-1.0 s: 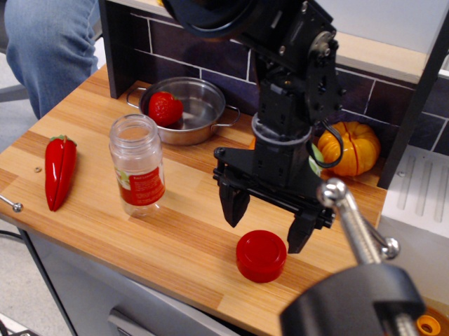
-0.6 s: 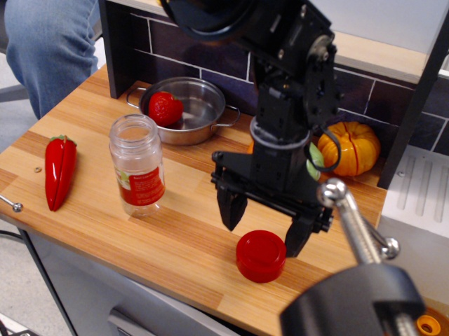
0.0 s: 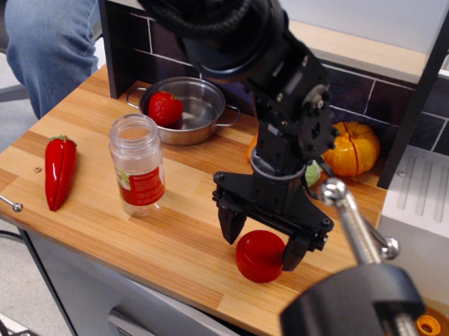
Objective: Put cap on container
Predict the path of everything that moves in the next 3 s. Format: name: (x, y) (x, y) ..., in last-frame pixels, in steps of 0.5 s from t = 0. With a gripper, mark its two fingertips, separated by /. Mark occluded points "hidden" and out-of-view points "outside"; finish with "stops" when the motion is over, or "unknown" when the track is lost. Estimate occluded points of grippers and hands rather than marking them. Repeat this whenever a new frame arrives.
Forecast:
red cap: (261, 256) (253, 238) (245, 220) (199, 168) (152, 115) (133, 114) (138, 124)
black robot gripper: (230, 243)/(288, 270) (222, 230)/(278, 258) (214, 217)/(268, 246) (172, 163)/(219, 194) (130, 110)/(170, 143) (110, 110)/(149, 143) (117, 120)/(154, 154)

